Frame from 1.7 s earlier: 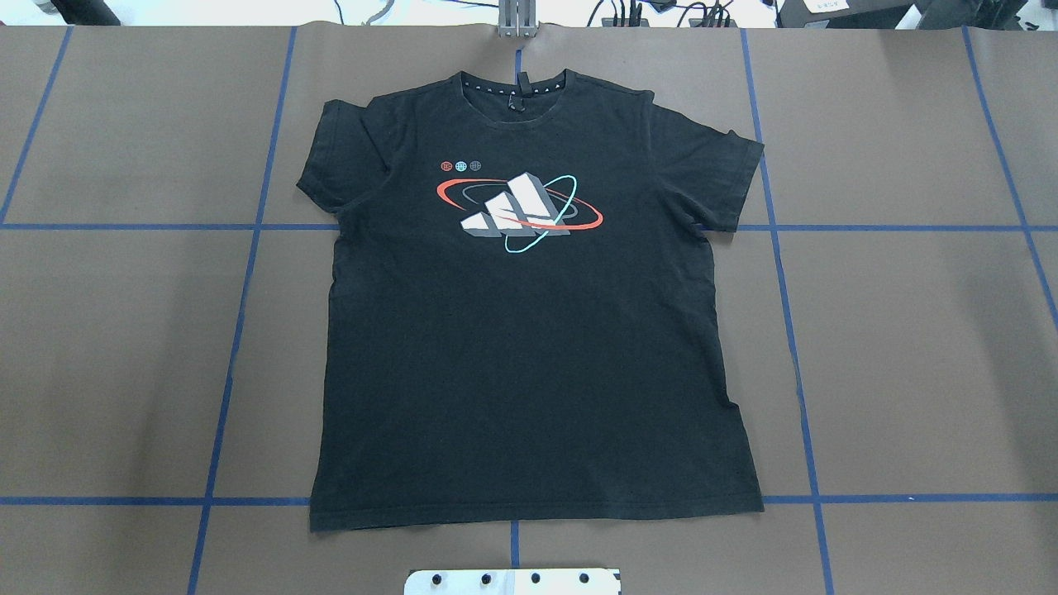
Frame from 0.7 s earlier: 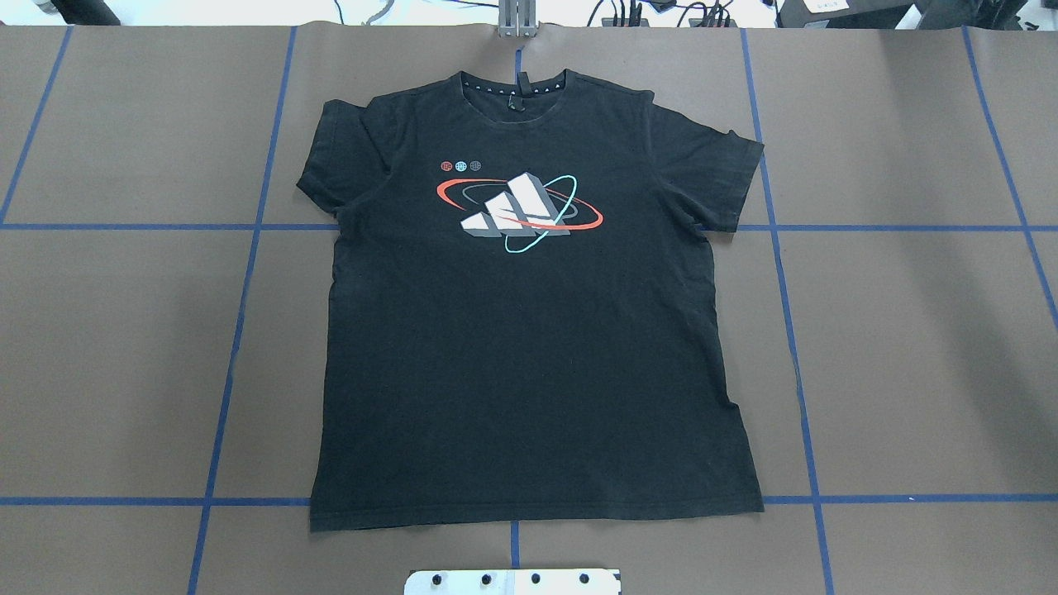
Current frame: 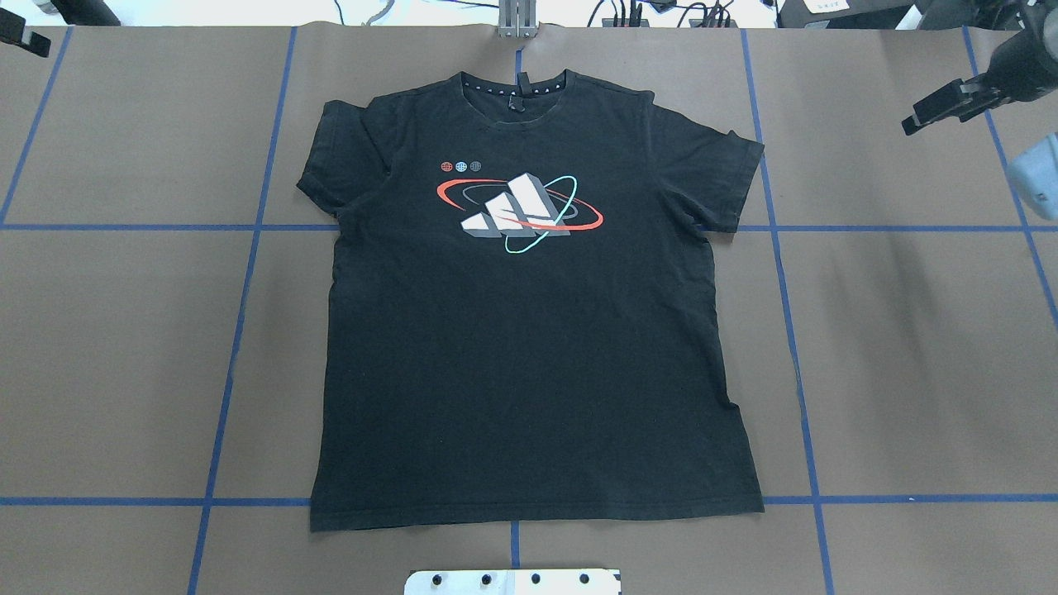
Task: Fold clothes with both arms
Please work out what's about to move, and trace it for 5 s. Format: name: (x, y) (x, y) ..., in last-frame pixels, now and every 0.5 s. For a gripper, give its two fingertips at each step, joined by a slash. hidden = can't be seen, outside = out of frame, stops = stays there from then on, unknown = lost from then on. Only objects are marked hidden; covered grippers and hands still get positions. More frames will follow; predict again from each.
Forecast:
robot's left gripper: outside/(46, 49) (45, 42)/(100, 48) (68, 46)/(123, 49) (74, 46)/(128, 48) (77, 41)/(132, 44) (80, 37)/(134, 40) stops
robot's right gripper: (904, 129)/(954, 117) (813, 123)/(860, 110) (762, 132)/(806, 119) (741, 135)/(783, 120) (736, 143)/(776, 129) (740, 151)/(776, 138) (742, 151)/(773, 140) stops

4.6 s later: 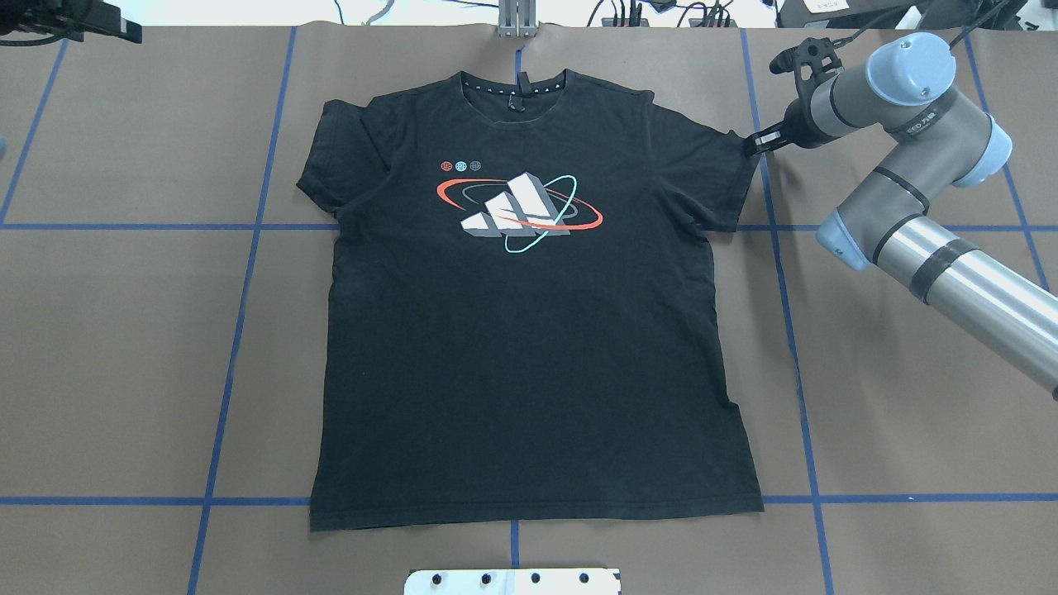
robot's right gripper: (747, 153)/(769, 145) (747, 153)/(770, 145) (752, 151)/(763, 147) (757, 149)/(758, 149) (753, 143)/(753, 143) (729, 122)/(730, 122) (648, 114)/(648, 114) (587, 108)/(588, 108) (574, 118)/(575, 118) (563, 107)/(592, 108) (612, 81)/(664, 88)

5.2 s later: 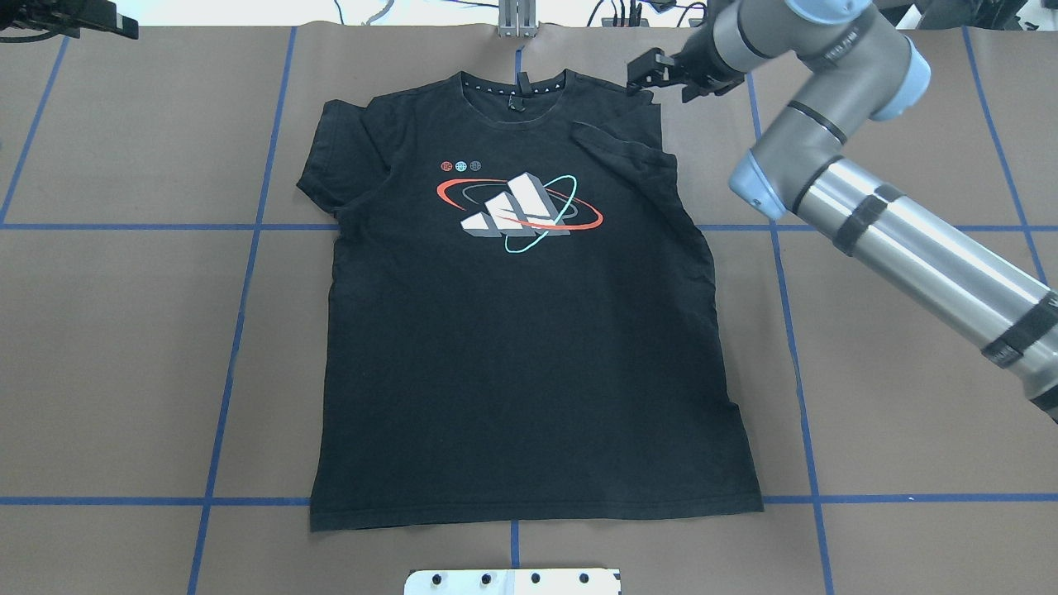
robot's right gripper: (631, 93)/(682, 99) (650, 130)/(697, 133) (647, 145)/(692, 149) (645, 154)/(689, 157) (648, 157)/(685, 160) (655, 161)/(680, 163) (657, 161)/(677, 162) (663, 160)/(665, 160) (648, 148)/(650, 148) (617, 160)/(619, 160) (597, 194)/(601, 194)

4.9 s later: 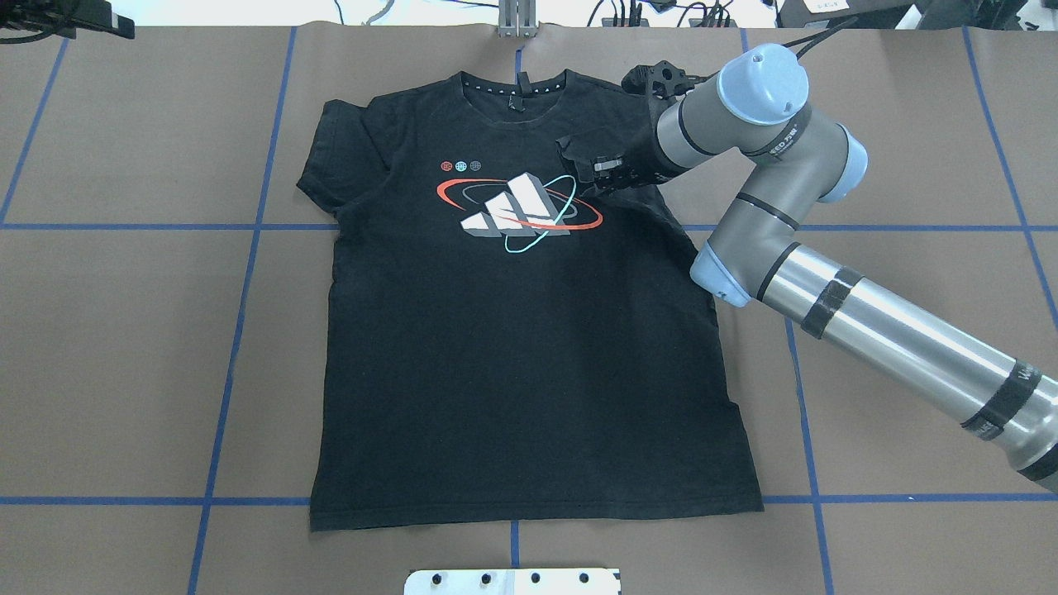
robot's left gripper: (75, 29)/(130, 31) (74, 31)/(129, 32) (93, 34)/(146, 35) (181, 31)/(231, 26) (275, 59)/(323, 55) (298, 79)/(342, 77) (310, 104)/(348, 103) (313, 107)/(345, 106) (320, 107)/(346, 107) (325, 107)/(344, 107) (335, 105)/(336, 106)
robot's right gripper: (598, 190)/(600, 190) (586, 195)/(615, 194) (592, 155)/(642, 158) (600, 116)/(657, 126) (607, 100)/(667, 111) (615, 90)/(676, 103) stops

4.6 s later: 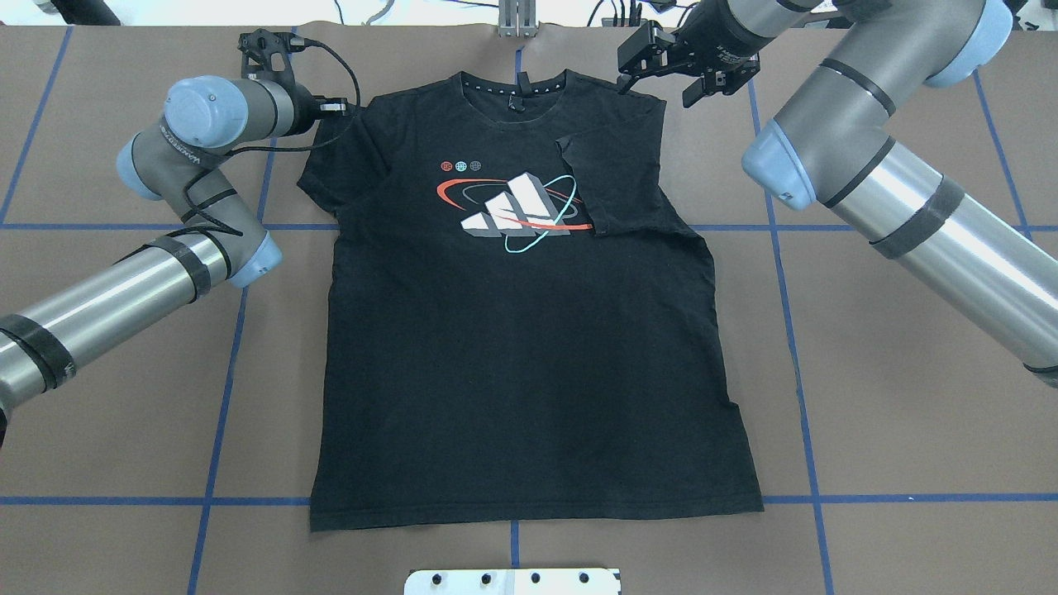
robot's left gripper: (328, 107)/(341, 107) (336, 105)/(336, 105) (338, 94)/(338, 94) (347, 82)/(348, 82) (385, 110)/(385, 110) (443, 121)/(444, 121) (461, 101)/(461, 101) (456, 95)/(468, 91) (436, 86)/(485, 66) (394, 127)/(440, 108) (315, 200)/(361, 178)
robot's right gripper: (621, 89)/(681, 101) (621, 90)/(681, 101) (622, 90)/(682, 102) (624, 92)/(684, 104) (629, 95)/(689, 107) (635, 95)/(695, 106) (646, 90)/(705, 102) (647, 89)/(706, 101) (648, 90)/(707, 102) (653, 105)/(711, 121) (709, 165)/(766, 185)

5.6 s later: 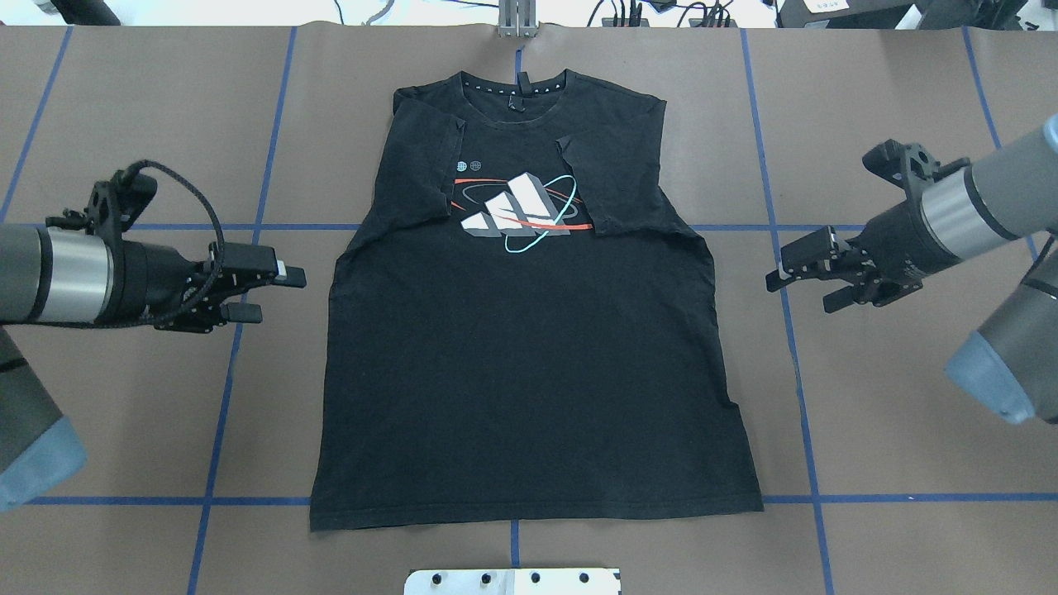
robot's left gripper: (264, 310)/(305, 279) (288, 384)/(329, 357) (280, 397)/(321, 370) stops
robot's right gripper: (766, 283)/(819, 302) (750, 359)/(803, 379) (711, 448)/(767, 459) (719, 479)/(776, 488) (715, 487)/(770, 495) (718, 490)/(763, 497) (728, 494)/(750, 497) (733, 495)/(751, 498) (735, 496)/(758, 500) (739, 497)/(760, 501) (746, 499)/(757, 501)

